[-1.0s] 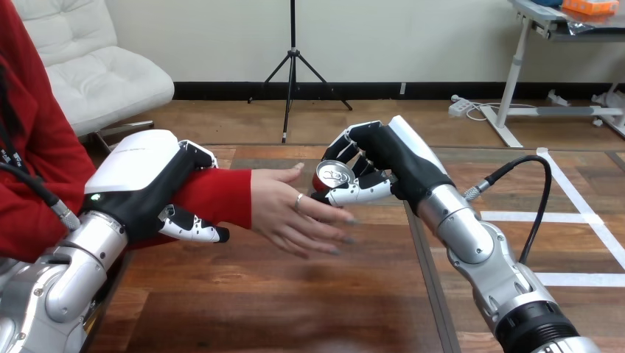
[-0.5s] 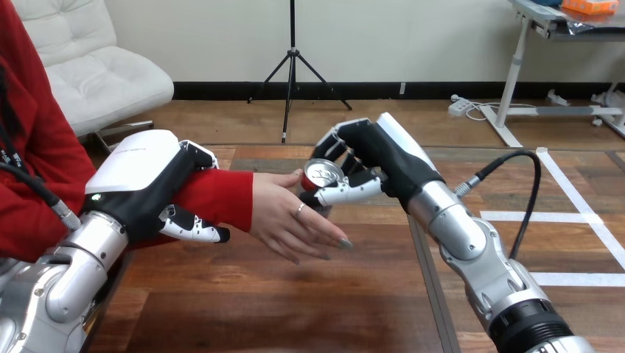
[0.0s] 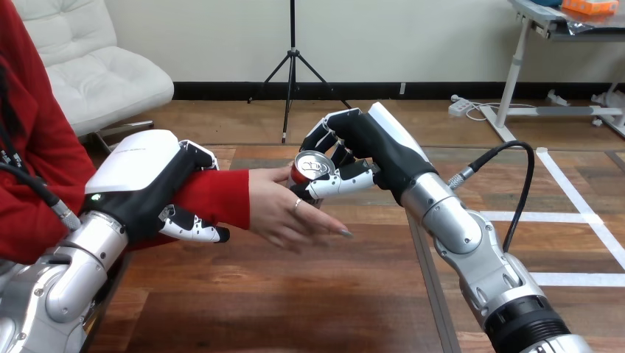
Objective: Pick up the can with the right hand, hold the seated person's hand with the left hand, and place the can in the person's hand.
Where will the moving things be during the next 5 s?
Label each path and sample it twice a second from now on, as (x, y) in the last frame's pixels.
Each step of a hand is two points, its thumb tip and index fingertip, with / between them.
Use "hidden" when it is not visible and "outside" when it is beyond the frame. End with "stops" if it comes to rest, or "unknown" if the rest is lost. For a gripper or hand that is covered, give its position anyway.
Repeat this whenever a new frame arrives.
red drink can: (312, 179) (312, 178) (312, 176) (312, 176) (312, 176) (312, 176) (315, 173) (319, 169) (317, 176) (312, 189) (285, 214)
left robot hand: (227, 235)/(215, 169) (227, 235)/(216, 169) (228, 234)/(217, 170) (230, 234)/(218, 170) (231, 234)/(219, 171) (233, 234)/(220, 171) (240, 235)/(223, 169) (258, 231)/(240, 159) (273, 223)/(257, 154) (283, 216)/(270, 153) (282, 222)/(272, 165)
right robot hand: (294, 190)/(301, 153) (293, 188)/(300, 151) (292, 185)/(300, 150) (292, 184)/(300, 149) (293, 184)/(300, 149) (294, 183)/(301, 149) (292, 179)/(300, 148) (289, 169)/(298, 147) (293, 157)/(296, 146) (300, 146)/(296, 146) (314, 159)/(302, 154)
person's hand: (295, 168)/(351, 234) (295, 167)/(351, 232) (296, 165)/(352, 231) (296, 165)/(353, 231) (296, 164)/(355, 231) (297, 164)/(356, 232) (299, 162)/(361, 229) (300, 160)/(364, 230) (298, 167)/(359, 238) (296, 178)/(350, 249) (270, 203)/(318, 262)

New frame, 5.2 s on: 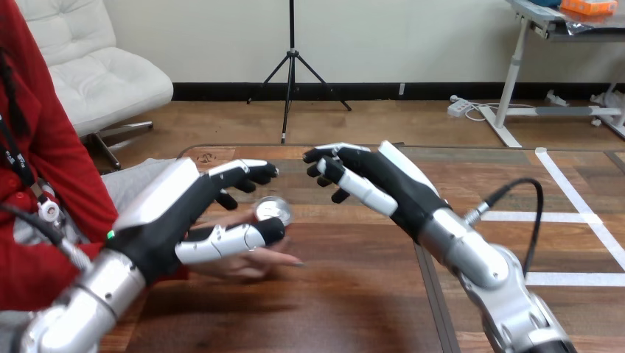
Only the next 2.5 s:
red drink can: (271, 222) (232, 216) (222, 214) (212, 211) stops
left robot hand: (281, 227)/(274, 171) (269, 224)/(271, 171) (253, 250)/(265, 187) (237, 277)/(259, 204) (241, 297)/(270, 226) (253, 306)/(287, 238)
right robot hand: (321, 164)/(306, 157) (351, 172)/(332, 152) (397, 200)/(358, 165) (443, 229)/(384, 179) (466, 252)/(397, 200) (473, 260)/(402, 211)
person's hand: (257, 212)/(302, 263) (220, 211)/(251, 244) (207, 209)/(243, 236) (195, 207)/(234, 228) (193, 206)/(236, 218) (193, 206)/(237, 217)

